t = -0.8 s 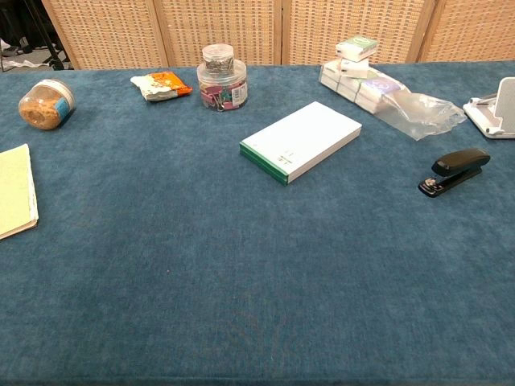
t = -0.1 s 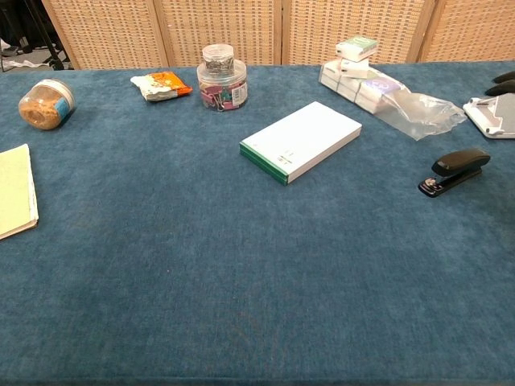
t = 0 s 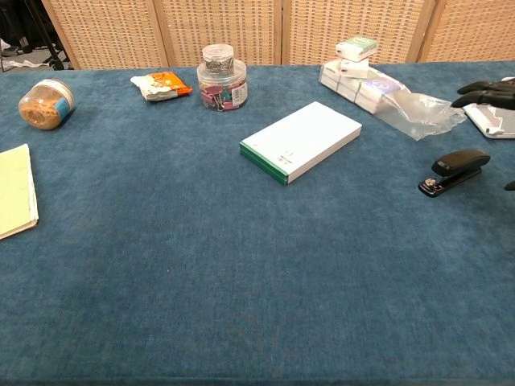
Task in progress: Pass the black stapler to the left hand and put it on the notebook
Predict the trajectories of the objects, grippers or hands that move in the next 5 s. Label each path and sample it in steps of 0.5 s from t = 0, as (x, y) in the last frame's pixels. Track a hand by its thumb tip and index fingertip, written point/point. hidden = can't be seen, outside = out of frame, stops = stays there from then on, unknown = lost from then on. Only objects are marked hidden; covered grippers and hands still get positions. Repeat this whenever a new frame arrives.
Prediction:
black stapler: (455, 172) (455, 172) (433, 151) (339, 153) (243, 191) (223, 210) (222, 218) stops
right robot hand: (505, 188)/(451, 105) (444, 185)/(416, 149) (425, 158)/(413, 145) (327, 160)/(318, 151) (222, 202)/(211, 191) (213, 217)/(172, 159) (319, 196)/(259, 104) (513, 149)/(461, 56) outside outside outside
left robot hand: outside outside outside outside outside outside outside (26, 184)/(77, 82) (131, 208)/(178, 110) (202, 235)/(238, 140) (212, 235)/(237, 151)

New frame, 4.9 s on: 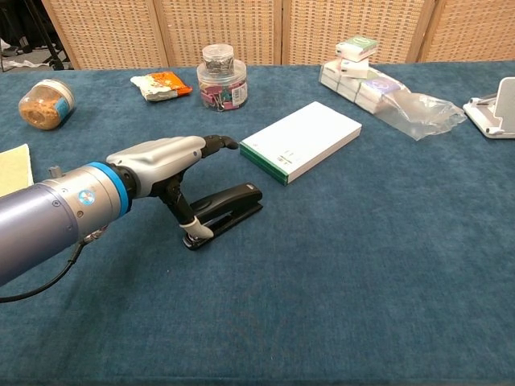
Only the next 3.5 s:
black stapler: (222, 216) (223, 215) (222, 201) (192, 165) (98, 169) (1, 182) (3, 203) (1, 215)
left robot hand: (212, 235)/(237, 146) (212, 235)/(232, 179) (213, 212)/(221, 183) (185, 176)/(190, 148) outside outside outside outside

